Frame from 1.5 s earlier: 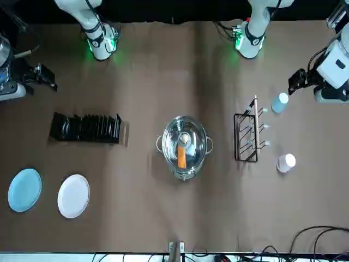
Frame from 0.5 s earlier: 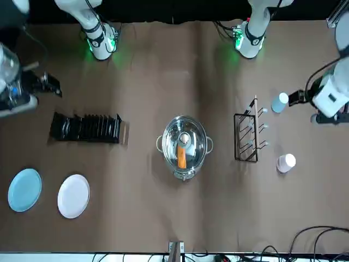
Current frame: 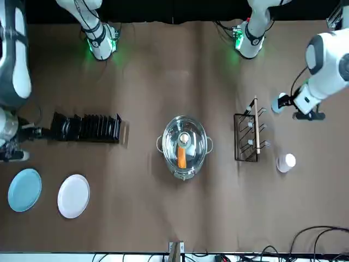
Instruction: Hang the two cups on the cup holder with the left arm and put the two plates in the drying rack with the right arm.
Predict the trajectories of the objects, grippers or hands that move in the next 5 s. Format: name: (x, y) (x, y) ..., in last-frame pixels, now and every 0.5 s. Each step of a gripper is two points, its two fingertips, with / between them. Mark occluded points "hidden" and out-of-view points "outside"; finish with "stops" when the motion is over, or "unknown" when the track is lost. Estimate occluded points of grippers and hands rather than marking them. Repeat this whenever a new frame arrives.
light blue cup: (280, 103) (280, 103) (280, 103) (281, 104) (287, 108) (292, 109) (280, 118) (274, 124) (269, 128) (266, 128) (264, 128)
light blue plate: (25, 190) (25, 190) (25, 190) (25, 190) (25, 190) (34, 182) (40, 179) (44, 148) (47, 123) (51, 124) (55, 126)
left gripper: (53, 136)/(51, 132) (40, 154)/(40, 150) (26, 171)/(28, 167) (25, 173)/(27, 170) (27, 176)/(29, 172) (23, 175)/(25, 172) (26, 173)/(28, 170) (28, 149)/(29, 146) (31, 130)/(31, 126) (42, 135)/(42, 132) (53, 141)/(53, 137)
right gripper: (279, 108)/(278, 99) (281, 106)/(277, 99) (283, 104)/(275, 100) (285, 104)/(276, 101) (292, 105)/(282, 105) (294, 107)/(286, 109) (282, 115)/(274, 117) (277, 122)/(269, 124) (272, 129)/(266, 131) (279, 142)/(275, 140) (286, 154)/(284, 149)

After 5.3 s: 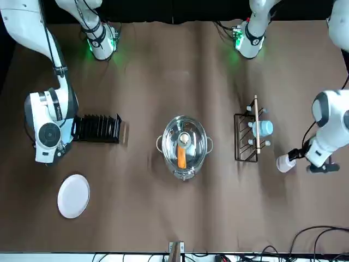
pale pink cup: (286, 163) (287, 164) (288, 165) (288, 166) (288, 166) (284, 156) (278, 144) (273, 142) (268, 143) (265, 144) (265, 145)
left gripper: (59, 144)/(59, 140) (64, 143)/(64, 140) (66, 145)/(64, 142) (67, 148)/(64, 144) (68, 151)/(63, 147) (66, 153)/(63, 149) (64, 156)/(63, 150) (64, 170)/(64, 164) (62, 176)/(63, 171) (67, 183)/(69, 178) (67, 186)/(70, 182)
right gripper: (290, 161)/(288, 153) (289, 165)/(284, 160) (289, 166)/(283, 163) (290, 166)/(284, 165) (291, 166)/(284, 166) (286, 157)/(280, 158) (280, 147)/(275, 147) (274, 145)/(268, 146) (268, 145)/(262, 146) (266, 146)/(260, 147) (265, 146)/(259, 148)

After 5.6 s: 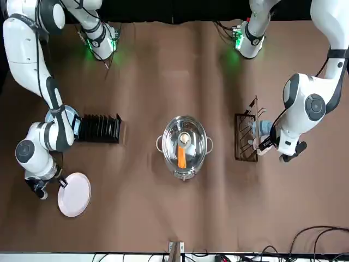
pale pink plate: (74, 194) (77, 180) (76, 155) (72, 134) (69, 131) (65, 128) (63, 126) hidden hidden hidden (73, 124)
left gripper: (64, 187)/(67, 184) (63, 176)/(65, 172) (61, 154)/(61, 150) (58, 137)/(58, 133) (58, 138)/(58, 134) (58, 139)/(58, 135) (60, 139)/(60, 136) (68, 139)/(68, 135) (75, 138)/(75, 135) (77, 139)/(76, 136) (79, 139)/(75, 135)
right gripper: (265, 147)/(259, 148) (266, 152)/(261, 149) (275, 151)/(273, 145) (280, 137)/(278, 129) (282, 128)/(280, 119) (285, 118)/(283, 108) (287, 111)/(284, 101) stops

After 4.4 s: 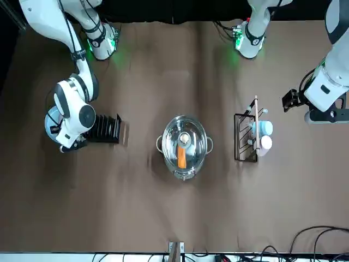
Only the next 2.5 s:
left gripper: (77, 139)/(76, 136) (79, 139)/(75, 136) (79, 137)/(77, 131) (78, 132)/(78, 124) (79, 125)/(79, 116) (80, 118)/(80, 110)

